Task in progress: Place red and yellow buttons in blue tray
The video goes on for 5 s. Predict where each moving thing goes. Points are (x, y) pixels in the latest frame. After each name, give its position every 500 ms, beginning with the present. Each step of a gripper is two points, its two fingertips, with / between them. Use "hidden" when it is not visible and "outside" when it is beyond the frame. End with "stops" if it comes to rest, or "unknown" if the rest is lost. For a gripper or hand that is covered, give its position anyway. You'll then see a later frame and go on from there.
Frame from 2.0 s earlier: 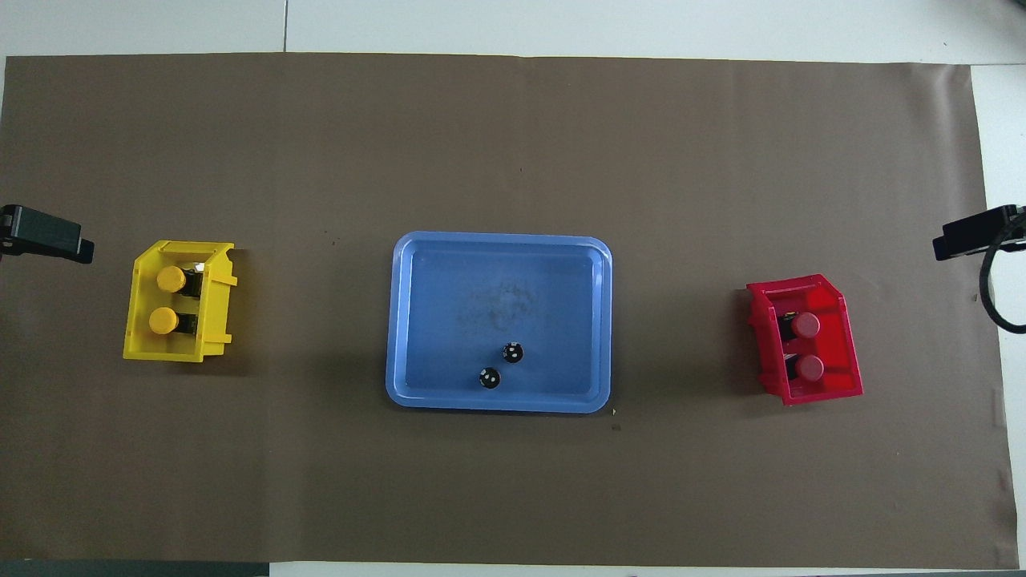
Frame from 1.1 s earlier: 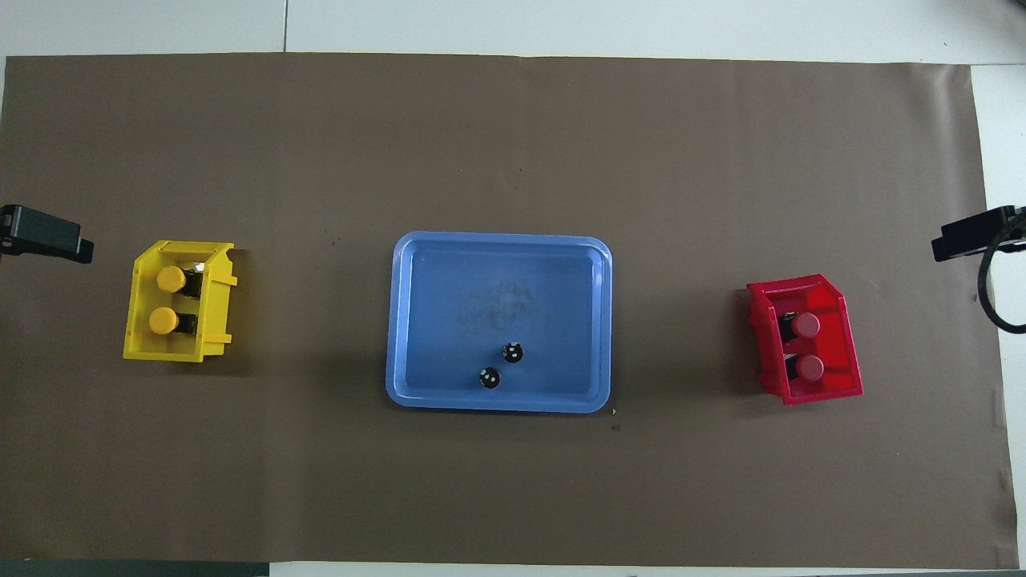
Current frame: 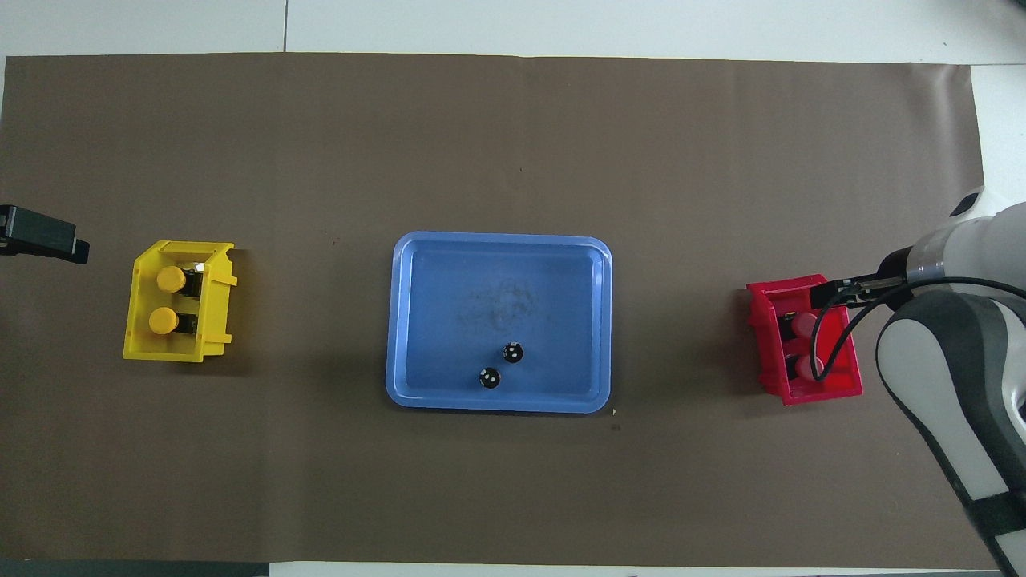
red push button: (800, 325) (800, 325) (800, 325) (800, 325) (800, 325) (803, 318) (808, 306) hidden hidden hidden hidden
robot's left gripper: (76, 251)/outside (79, 254)/outside (84, 262)/(0, 264) (120, 270)/(42, 272) (155, 293)/(86, 295) (179, 315)/(121, 316) (174, 315)/(127, 316) (179, 308)/(136, 309) (179, 309)/(137, 309) (181, 316)/(147, 317) (159, 310)/(132, 311)
robot's right gripper: (874, 293)/(818, 299) (835, 301)/(791, 306) (828, 309)/(786, 314) (826, 316)/(785, 322) (825, 320)/(788, 326) (818, 322)/(793, 327) (812, 265)/(783, 270) (584, 265)/(554, 264) (551, 280)/(524, 279) (537, 298)/(511, 298) (545, 301)/(509, 301)

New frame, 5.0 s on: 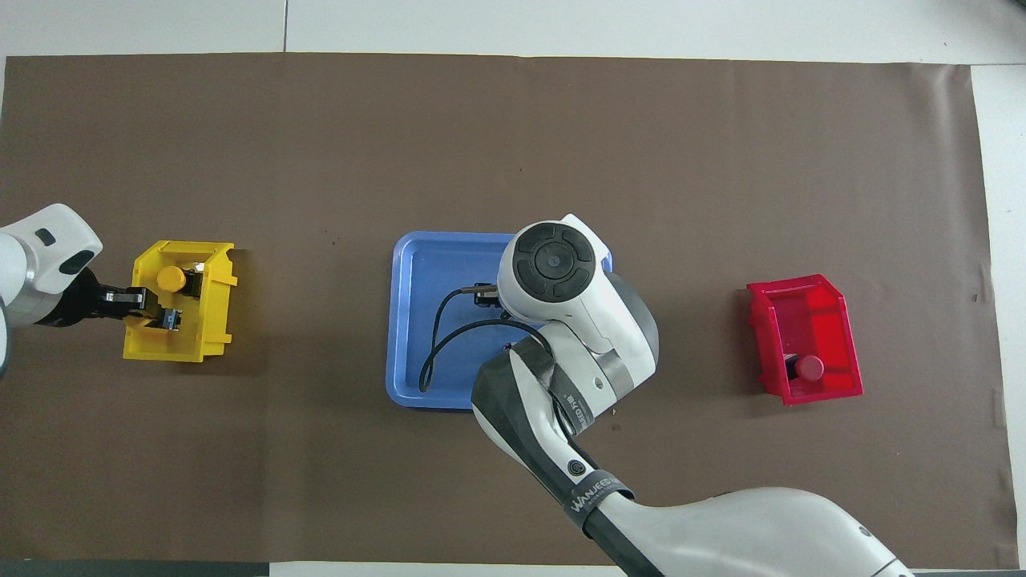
red push button: (805, 367) (805, 367) hidden (805, 367) (805, 367) (805, 367) (805, 367) (805, 367) (805, 367) (801, 348) (794, 316)
yellow push button: (156, 317) (213, 303) (364, 294) (441, 284) (476, 280) stops
robot's left gripper: (154, 310)/(126, 311) (221, 293)/(190, 297) (369, 284)/(340, 289) (451, 269)/(424, 275) (480, 270)/(455, 277) (481, 266)/(456, 273) (488, 264)/(449, 275) (482, 257)/(429, 273) (362, 235)/(294, 250) (207, 233)/(133, 241) (145, 243)/(77, 248)
robot's right gripper: (546, 301)/(507, 301) (651, 260)/(584, 258) (809, 292)/(742, 299) (860, 330)/(802, 338) (842, 343)/(795, 350) (838, 352)/(799, 360) (835, 359)/(798, 366) (833, 363)/(798, 371) (829, 363)/(799, 370) (826, 364)/(801, 370) (855, 322)/(826, 329)

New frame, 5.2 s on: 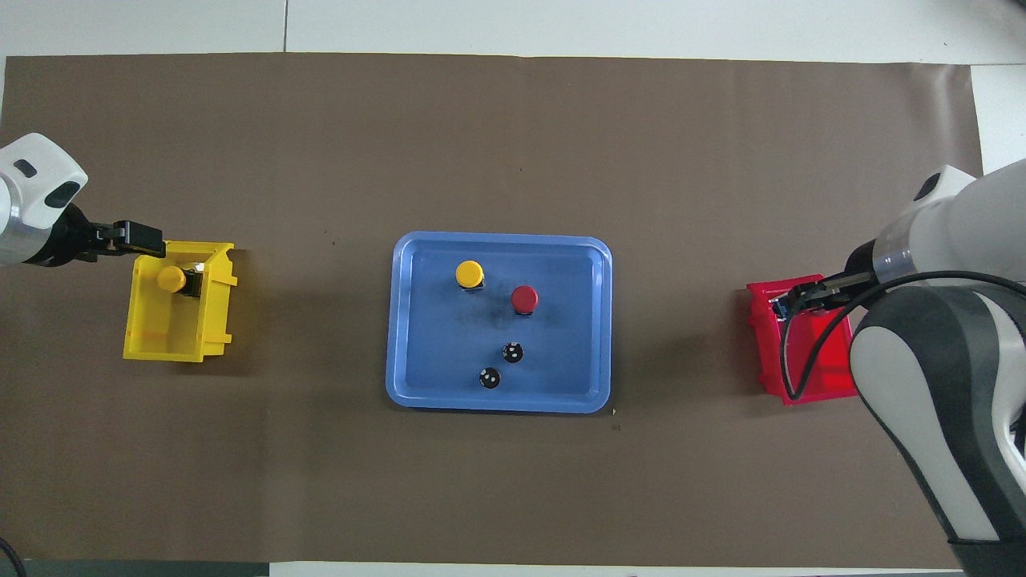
red push button: (792, 305) hidden hidden hidden hidden (567, 303) stops
yellow push button: (178, 280) (178, 280) (178, 280) (178, 280) (178, 280) (174, 278) (186, 263) (290, 261) (383, 275) (425, 287) (430, 288)
robot's left gripper: (157, 248)/(92, 252) (172, 260)/(121, 263) (179, 265)/(129, 268) (187, 269)/(140, 272) (189, 273)/(147, 277) (183, 273)/(157, 275) (162, 251)/(133, 255) (309, 244)/(281, 254) (421, 265)/(395, 275) (436, 277)/(411, 286) (443, 272)/(403, 288)
robot's right gripper: (825, 296)/(794, 302) (643, 268)/(613, 269) (613, 287)/(585, 286) (593, 297)/(567, 297) (593, 304)/(556, 305) (611, 285)/(565, 284) (790, 227)/(711, 217) (1004, 246)/(905, 240) outside/(967, 249) outside/(961, 247) outside/(955, 248)

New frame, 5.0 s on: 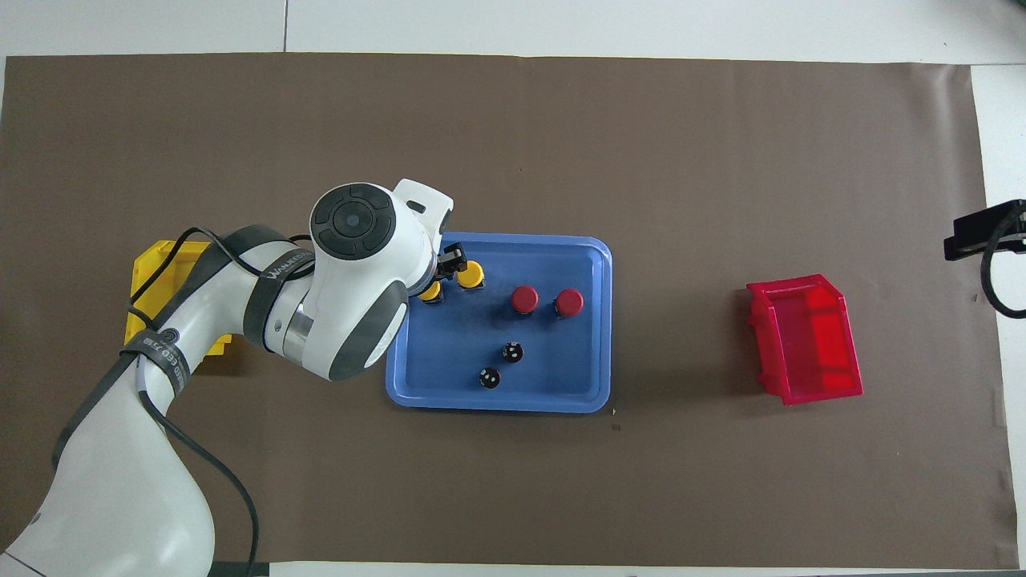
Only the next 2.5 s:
robot's left gripper: (444, 272)/(402, 288) (418, 255)/(358, 275) (302, 245)/(230, 259) (180, 245)/(98, 255) (80, 244)/outside (75, 254)/outside

